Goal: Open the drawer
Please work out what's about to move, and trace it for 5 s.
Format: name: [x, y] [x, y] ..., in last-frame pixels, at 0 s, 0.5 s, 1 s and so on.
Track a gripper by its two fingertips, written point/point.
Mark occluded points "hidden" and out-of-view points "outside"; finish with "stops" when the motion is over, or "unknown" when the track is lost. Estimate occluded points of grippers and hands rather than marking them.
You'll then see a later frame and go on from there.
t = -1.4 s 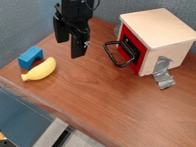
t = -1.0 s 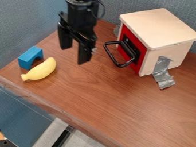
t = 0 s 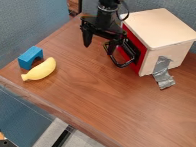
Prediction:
red-fronted wooden drawer: [146, 45] [146, 45] [146, 45] [146, 45] [146, 45] [143, 46] [137, 47] [132, 49] [125, 51] [121, 52] [116, 53]
black robot gripper: [87, 47]/[109, 55] [98, 44]/[121, 49] [102, 52]/[125, 55] [101, 58]/[123, 60] [95, 63]/[117, 63] [100, 65]/[110, 65] [96, 66]/[103, 66] [90, 67]/[97, 67] [83, 67]/[91, 67] [78, 67]/[86, 67] [73, 68]/[81, 68]

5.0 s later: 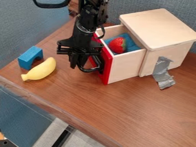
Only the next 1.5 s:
black robot gripper: [73, 68]/[81, 68] [69, 68]/[76, 68] [64, 67]/[82, 69] [63, 53]/[89, 58]

